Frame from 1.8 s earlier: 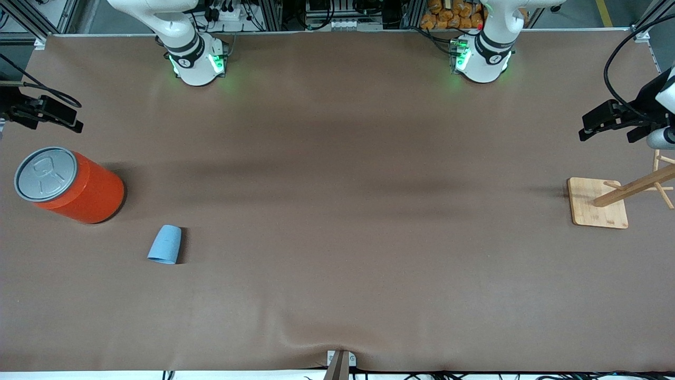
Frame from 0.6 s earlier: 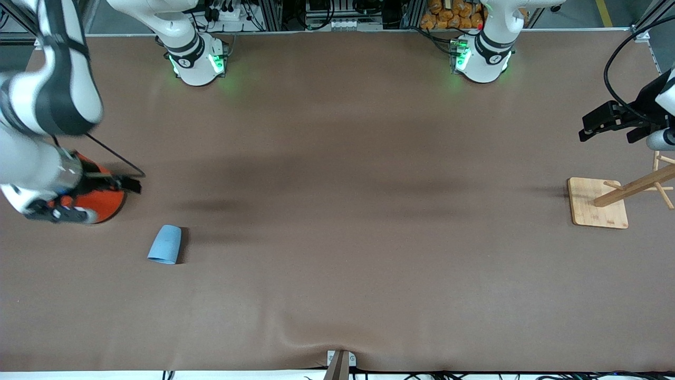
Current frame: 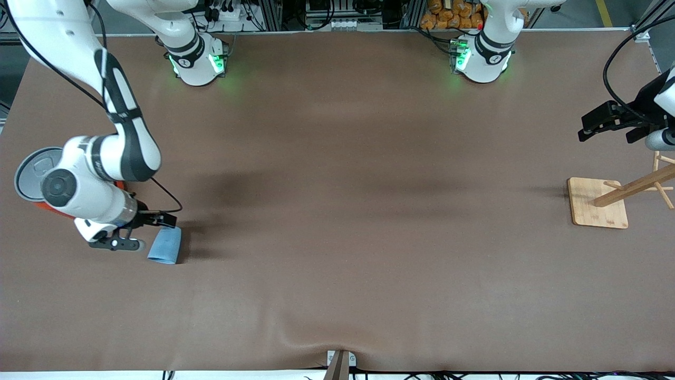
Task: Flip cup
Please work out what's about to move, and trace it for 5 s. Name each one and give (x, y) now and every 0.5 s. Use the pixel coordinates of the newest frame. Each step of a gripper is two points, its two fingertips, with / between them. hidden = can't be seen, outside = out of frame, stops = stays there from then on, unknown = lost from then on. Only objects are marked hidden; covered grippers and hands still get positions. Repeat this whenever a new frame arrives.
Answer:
blue cup: (166, 245) (166, 245) (168, 249) (190, 249) (265, 229) (324, 205) (339, 204) (339, 207) (338, 204) stops
robot's left gripper: (581, 138)/(626, 139) (580, 138)/(624, 139) (578, 140)/(622, 141) (578, 140)/(622, 141) (577, 140)/(621, 141) (575, 143)/(618, 144) (570, 146)/(612, 147) (558, 146)/(597, 148) (489, 166)/(516, 173) (423, 198)/(439, 203) (388, 202)/(399, 206)
robot's right gripper: (142, 223)/(172, 225) (154, 236)/(182, 237) (152, 248)/(175, 247) (165, 251)/(187, 240) (253, 236)/(265, 215) (328, 207)/(330, 185) (333, 213)/(334, 188) (319, 211)/(324, 183) (204, 222)/(224, 191) (95, 202)/(132, 177) (38, 147)/(81, 140)

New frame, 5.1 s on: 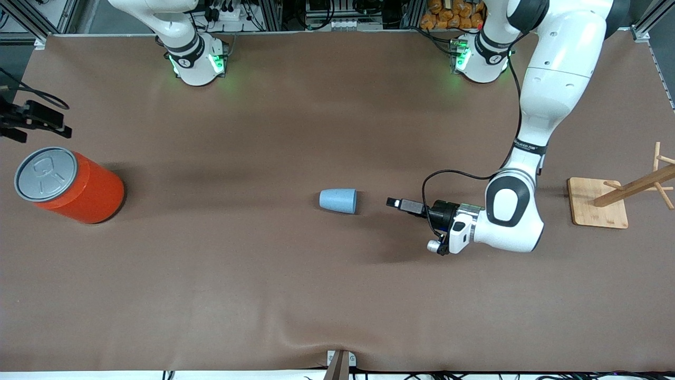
blue cup: (339, 201) (339, 201) (339, 201) (339, 201) (339, 201) (338, 202) (337, 203) (360, 207) (402, 215) (466, 224) (495, 216)
robot's left gripper: (387, 202)/(398, 206) (382, 203)/(390, 207) (346, 200)/(356, 203) (344, 200)/(355, 203) (336, 195)/(345, 198) (344, 202)/(344, 202) (339, 204)/(339, 204) (345, 201)/(346, 201) (395, 216)/(396, 216) (464, 223)/(465, 223) (491, 212)/(493, 212)
robot's right gripper: (28, 138)/(69, 134) (19, 112)/(63, 114) (15, 108)/(59, 110) (18, 110)/(62, 111) (24, 111)/(67, 111) (21, 104)/(64, 105) stops

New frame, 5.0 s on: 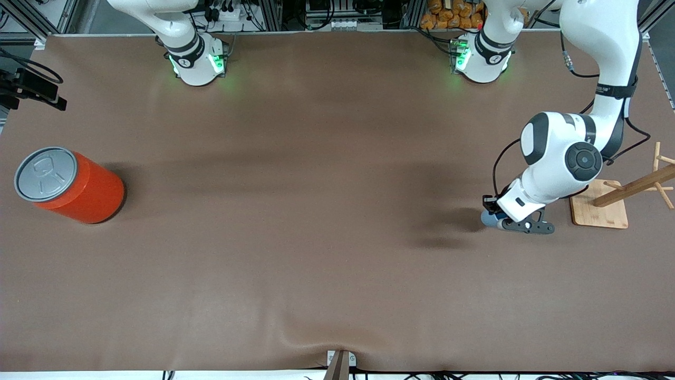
robot's left gripper: (491, 212)/(492, 212) (490, 206)/(492, 206) (482, 206)/(497, 206) (478, 208)/(510, 210) (493, 213)/(528, 214) (507, 220)/(545, 220) (543, 217)/(583, 217) (568, 169)/(612, 169) (595, 118)/(642, 117) (592, 131)/(639, 129) (609, 129)/(654, 127)

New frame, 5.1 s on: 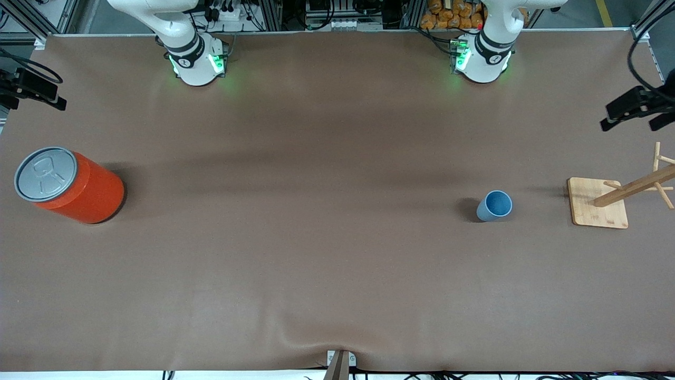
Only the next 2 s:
robot's left gripper: (603, 128)/(648, 127) (587, 132)/(632, 131) (587, 132)/(632, 131) (585, 134)/(630, 133) (583, 137)/(627, 136)

